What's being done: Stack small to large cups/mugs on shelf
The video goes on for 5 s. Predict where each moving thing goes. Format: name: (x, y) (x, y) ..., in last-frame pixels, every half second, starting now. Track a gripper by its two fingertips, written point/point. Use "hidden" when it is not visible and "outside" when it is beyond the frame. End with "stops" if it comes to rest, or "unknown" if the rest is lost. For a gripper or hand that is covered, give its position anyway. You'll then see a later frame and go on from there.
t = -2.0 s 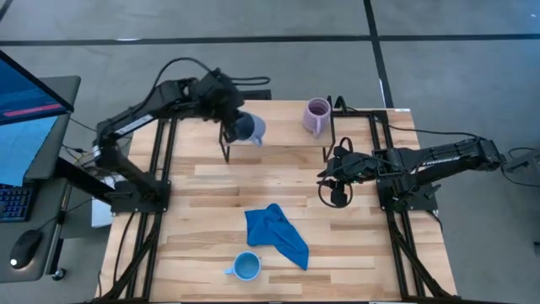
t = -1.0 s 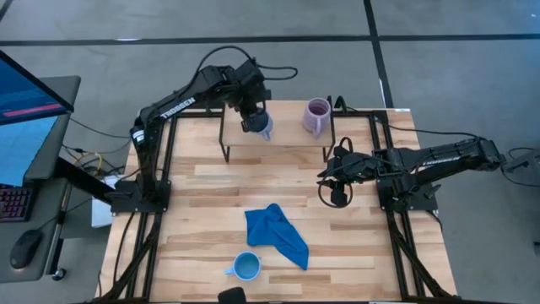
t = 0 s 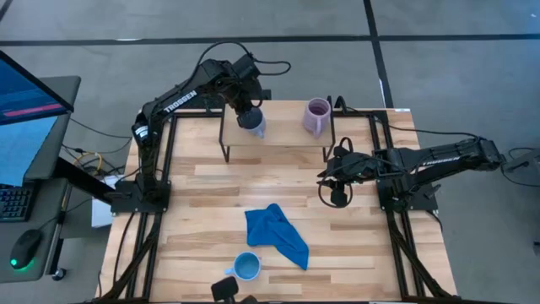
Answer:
gray-blue mug: (253, 122) (255, 120) (258, 119) (261, 120) (264, 121) (268, 121) (270, 121) stops
robot's left gripper: (249, 109)/(249, 109) (250, 107)/(251, 109) (255, 105)/(255, 106) (258, 109)/(258, 110) (263, 108)/(264, 110) (269, 106)/(270, 108) (273, 107)/(273, 109) (274, 103)/(275, 106) (277, 102)/(278, 105) (281, 101)/(281, 104) (276, 101)/(276, 104)

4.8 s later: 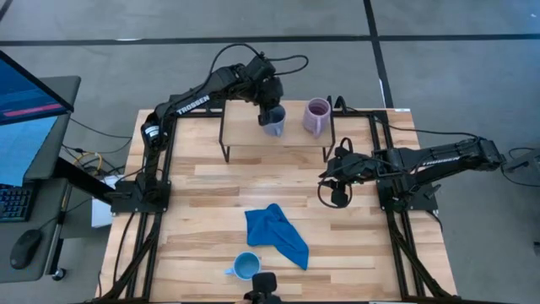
robot's left gripper: (278, 102)/(278, 105) (277, 100)/(277, 103) (278, 98)/(278, 101) (279, 98)/(280, 102) (276, 95)/(276, 98) (273, 106)/(273, 109) (276, 107)/(276, 111) (277, 110)/(278, 113) (283, 112)/(283, 115) stops

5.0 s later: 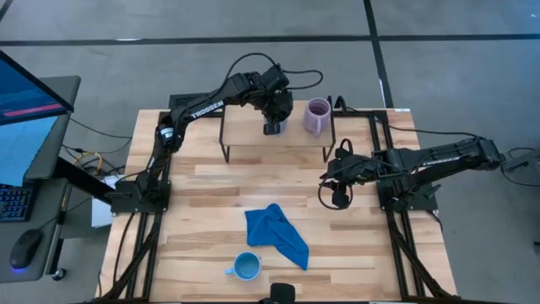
robot's left gripper: (286, 114)/(285, 117) (287, 113)/(287, 116) (286, 113)/(286, 116) (284, 113)/(284, 116) (282, 112)/(282, 119) (284, 111)/(284, 117) (285, 109)/(285, 115) (286, 110)/(286, 116) (283, 107)/(283, 113) (279, 92)/(279, 99) (264, 88)/(265, 96)

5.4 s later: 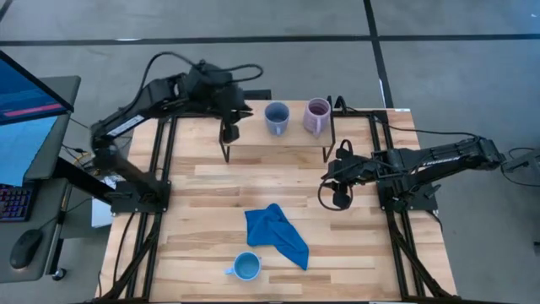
robot's left gripper: (252, 109)/(252, 113) (223, 153)/(223, 156) (223, 204)/(222, 206) (240, 223)/(239, 225) (250, 228)/(248, 232) (250, 227)/(243, 239) (252, 229)/(245, 242) (253, 233)/(246, 246) (257, 238)/(251, 247) (257, 243)/(251, 250) (257, 251)/(251, 259)

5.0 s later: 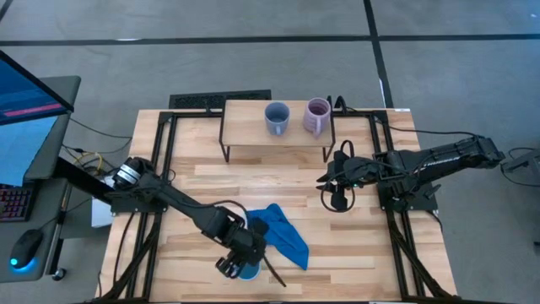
light blue mug: (246, 266) (245, 268) (245, 268) (245, 268) (249, 250) (256, 221) (247, 152) (240, 123) (238, 119) stops
robot's left gripper: (257, 251)/(251, 259) (259, 250)/(253, 257) (257, 252)/(253, 256) (255, 256)/(252, 260) (258, 250)/(258, 250) (263, 206)/(263, 206) (241, 137)/(242, 137) (232, 109)/(232, 109) (231, 103)/(231, 103) stops

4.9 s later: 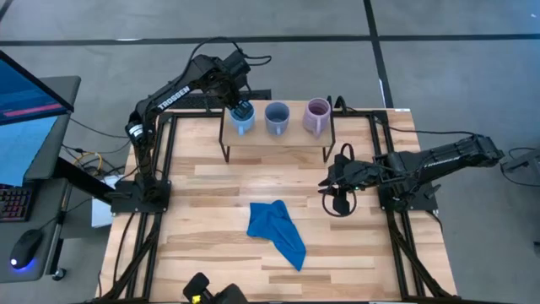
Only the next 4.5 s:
robot's left gripper: (235, 104)/(235, 104) (233, 104)/(233, 104) (233, 104)/(234, 104) (232, 104)/(233, 104) (229, 102)/(232, 104) (231, 100)/(236, 104) (233, 100)/(238, 104) (235, 97)/(239, 102) (232, 71)/(237, 76) (212, 87)/(215, 93)
robot's right gripper: (318, 192)/(319, 185) (319, 196)/(319, 189) (319, 196)/(319, 189) (319, 196)/(319, 189) (319, 196)/(319, 189) (319, 196)/(319, 189) (319, 196)/(319, 189) (319, 196)/(319, 189) (318, 192)/(319, 184) (315, 177)/(315, 169)

